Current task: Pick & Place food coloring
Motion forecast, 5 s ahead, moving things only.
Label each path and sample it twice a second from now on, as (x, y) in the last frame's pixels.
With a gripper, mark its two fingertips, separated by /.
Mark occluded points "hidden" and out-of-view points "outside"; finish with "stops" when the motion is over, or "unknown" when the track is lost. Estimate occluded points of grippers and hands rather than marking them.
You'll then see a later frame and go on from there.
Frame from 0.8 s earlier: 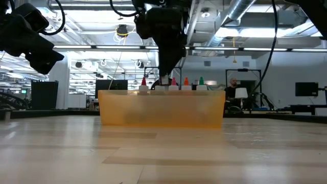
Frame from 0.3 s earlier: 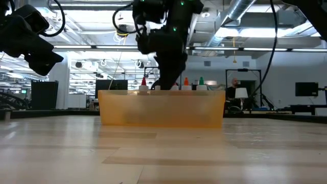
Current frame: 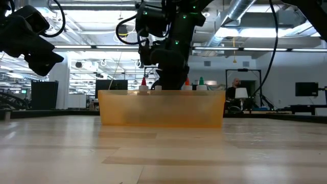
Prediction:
robot's left gripper: (62, 58)/(53, 48) (62, 59)/(54, 48) (62, 59)/(54, 48) (62, 59)/(54, 48) (62, 59)/(54, 48) (62, 59)/(54, 48) (62, 59)/(54, 48) (62, 59)/(54, 48) (63, 42)/(51, 30) (72, 24)/(63, 13) (73, 22)/(64, 11)
robot's right gripper: (164, 104)/(166, 104) (161, 110)/(162, 110) (159, 110)/(161, 110) (162, 110)/(164, 110) (164, 111)/(166, 111) (164, 111)/(166, 111) (174, 98)/(175, 98) (179, 43)/(180, 45) (206, 40)/(207, 45) (231, 31)/(231, 37) (242, 32)/(241, 40)

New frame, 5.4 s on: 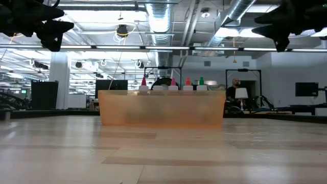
robot's left gripper: (73, 23)/(64, 13) (78, 26)/(71, 17) (80, 27)/(73, 19) (82, 33)/(75, 26) (84, 38)/(77, 31) (84, 38)/(77, 30) (84, 43)/(77, 35) stops
robot's right gripper: (253, 24)/(251, 32) (261, 26)/(258, 34) (261, 30)/(258, 38) (258, 37)/(256, 44) (258, 42)/(256, 49) (254, 47)/(253, 52) stops

